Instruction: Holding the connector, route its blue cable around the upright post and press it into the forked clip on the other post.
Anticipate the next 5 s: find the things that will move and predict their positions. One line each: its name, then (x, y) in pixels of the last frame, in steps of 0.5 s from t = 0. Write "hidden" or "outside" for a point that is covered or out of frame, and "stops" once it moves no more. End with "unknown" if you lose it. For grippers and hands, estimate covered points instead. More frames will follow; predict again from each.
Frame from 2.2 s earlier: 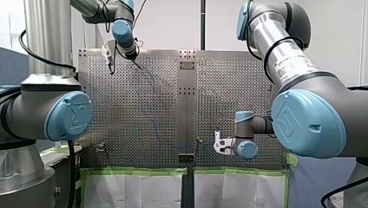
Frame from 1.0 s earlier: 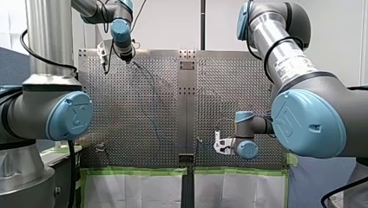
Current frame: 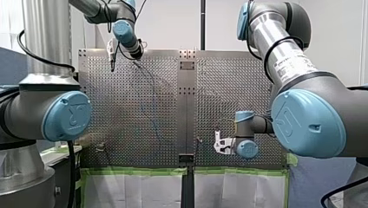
robot's left gripper: (138, 55) (152, 54) (162, 59) (155, 69) (157, 75) (154, 74) (155, 78) (154, 80) (153, 86) (153, 92) (153, 98)

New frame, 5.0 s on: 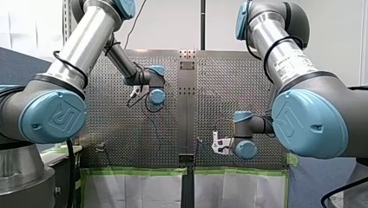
robot's left gripper: (153, 98) (154, 102) (153, 109) (154, 111) (152, 121) (152, 126) (152, 134) (161, 136) (165, 138) (172, 145) (179, 145)

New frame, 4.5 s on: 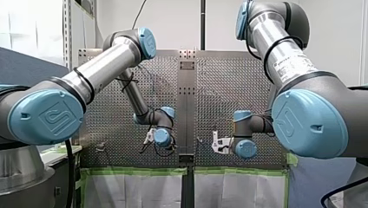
thin blue cable with connector: (162, 133) (163, 133) (164, 132) (165, 131) (166, 130) stops
robot's left gripper: (172, 145) (179, 145) (180, 145) (180, 145) (186, 149) (188, 151) (189, 148) (190, 147) (189, 147) (185, 147) (183, 147)

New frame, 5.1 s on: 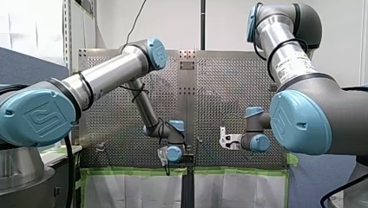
robot's left gripper: (183, 145) (186, 142) (186, 144) (189, 139) (187, 141) (188, 143) (186, 141) (187, 137) (187, 135) stops
robot's right gripper: (227, 140) (229, 141) (235, 140) (235, 138) (235, 138) (236, 141) (237, 142) (237, 139) (237, 135) stops

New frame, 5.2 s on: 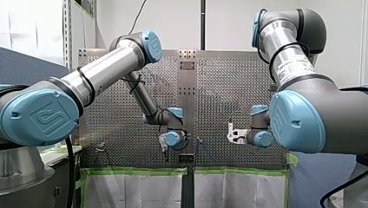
robot's left gripper: (185, 135) (183, 138) (186, 148) (191, 149) (193, 155) (190, 153) (190, 146) (191, 145) (191, 146) (190, 143) (187, 141)
robot's right gripper: (237, 134) (237, 134) (237, 134) (238, 138) (238, 139) (237, 140) (237, 140) (237, 140) (237, 140) (237, 140) (235, 142)

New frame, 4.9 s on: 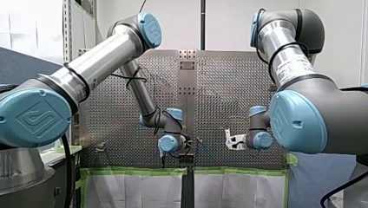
robot's left gripper: (188, 141) (187, 148) (188, 150) (187, 150) (187, 153) (187, 152) (187, 150) (191, 145) (194, 153) (188, 152) (187, 151)

